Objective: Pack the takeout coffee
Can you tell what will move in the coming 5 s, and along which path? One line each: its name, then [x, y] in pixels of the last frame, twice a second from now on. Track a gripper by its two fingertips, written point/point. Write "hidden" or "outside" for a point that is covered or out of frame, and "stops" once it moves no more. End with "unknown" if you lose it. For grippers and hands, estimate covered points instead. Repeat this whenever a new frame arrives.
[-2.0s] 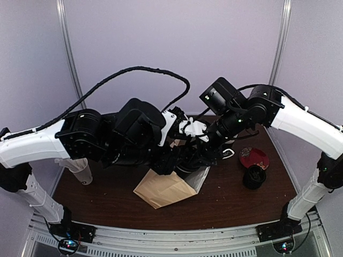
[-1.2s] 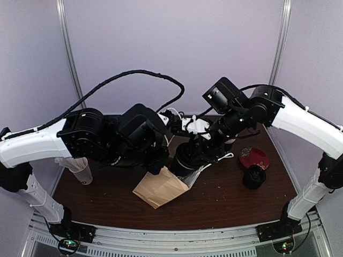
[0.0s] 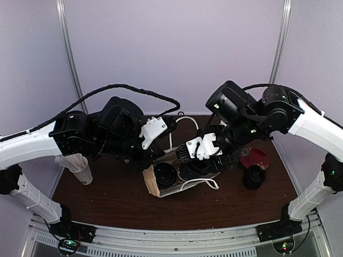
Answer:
brown paper bag: [180, 172] [181, 175] [183, 177] [185, 178] [186, 181] [187, 181] [188, 181] [188, 181] [186, 176] [184, 168] [181, 166]
black lidded coffee cup: [165, 175] [167, 175] [168, 176] [170, 177] [174, 180] [176, 181] [178, 182] [178, 183] [176, 180] [174, 175] [171, 174]
robot's left gripper: [163, 153]/[163, 153] [166, 154]/[166, 154] [168, 160]/[168, 160] [169, 159]/[171, 162] [164, 124]/[176, 148] [150, 129]/[163, 139] [161, 141]/[172, 150] [165, 144]/[175, 152] [167, 146]/[176, 154] [168, 148]/[177, 156] [172, 149]/[178, 154]
robot's right gripper: [202, 171]/[195, 148] [206, 187]/[195, 167] [206, 183]/[197, 163] [204, 181]/[196, 163] [206, 185]/[198, 167] [204, 183]/[198, 164] [205, 188]/[200, 169] [205, 182]/[201, 163] [201, 179]/[198, 161] [198, 175]/[196, 156] [194, 171]/[191, 153]

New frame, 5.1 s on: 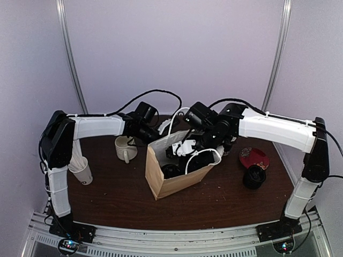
brown paper bag: [181, 165] [183, 171] [185, 171] [187, 170] stops
robot's left gripper: [175, 149]/[180, 153] [174, 149]/[179, 152] [153, 124]/[161, 129] [146, 123]/[155, 130] [113, 108]/[125, 113] [72, 124]/[84, 127] [66, 131]/[75, 133] [71, 132]/[75, 133] [71, 131]/[79, 133] [73, 126]/[80, 127] [79, 128]/[85, 129]
robot's right gripper: [192, 172]/[189, 155] [192, 177]/[189, 162] [194, 175]/[190, 157] [197, 169]/[191, 146] [199, 156]/[195, 131] [205, 139]/[204, 112] [227, 112]/[231, 84] [229, 116]/[234, 91] [228, 118]/[233, 93] [227, 120]/[232, 95] [227, 122]/[232, 97]

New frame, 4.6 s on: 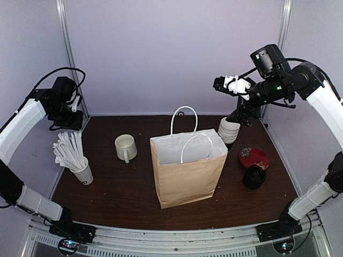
white wrapped straw: [82, 157] [82, 157] [81, 141] [80, 125] [89, 113] [131, 115] [172, 118] [195, 130] [200, 137] stops
white wrapped straw: [80, 157] [80, 157] [88, 155] [97, 153] [103, 152] stops
robot's left gripper: [74, 126]/[81, 127] [79, 129]/[85, 129] [84, 132]/[85, 132] [67, 96]/[67, 96] [81, 74]/[81, 74] [134, 60]/[134, 60] [164, 60]/[164, 60] [201, 107]/[208, 107] [101, 87]/[113, 87] [104, 137]/[114, 139] [102, 144]/[109, 145]
robot's right gripper: [227, 120]/[232, 95] [227, 121]/[232, 97] [227, 121]/[231, 97] [225, 121]/[230, 96] [226, 120]/[231, 96] [227, 122]/[232, 98] [227, 122]/[233, 99] [227, 122]/[233, 99] [226, 122]/[232, 99] [225, 124]/[230, 101] [226, 125]/[231, 102]

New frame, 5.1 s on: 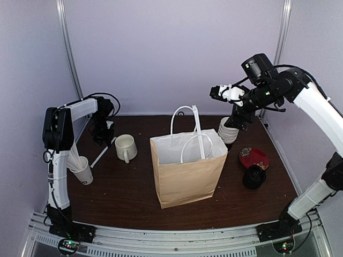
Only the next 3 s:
white wrapped straw: [200, 137] [199, 137] [198, 137] [197, 137] [193, 139] [188, 140] [185, 141]
white wrapped straw: [103, 152] [103, 152] [106, 133] [138, 99] [187, 116] [195, 155] hidden
robot's left gripper: [102, 146]/[110, 148] [105, 149]/[108, 149] [105, 146]/[105, 146] [136, 67]/[136, 67] [191, 106]/[192, 106] [188, 113]/[195, 121] [127, 71]/[146, 81]
robot's right gripper: [226, 125]/[230, 102] [225, 127]/[230, 104] [225, 127]/[230, 104] [228, 129]/[233, 106] [230, 126]/[236, 104] [231, 124]/[239, 103] [249, 97]/[267, 85]

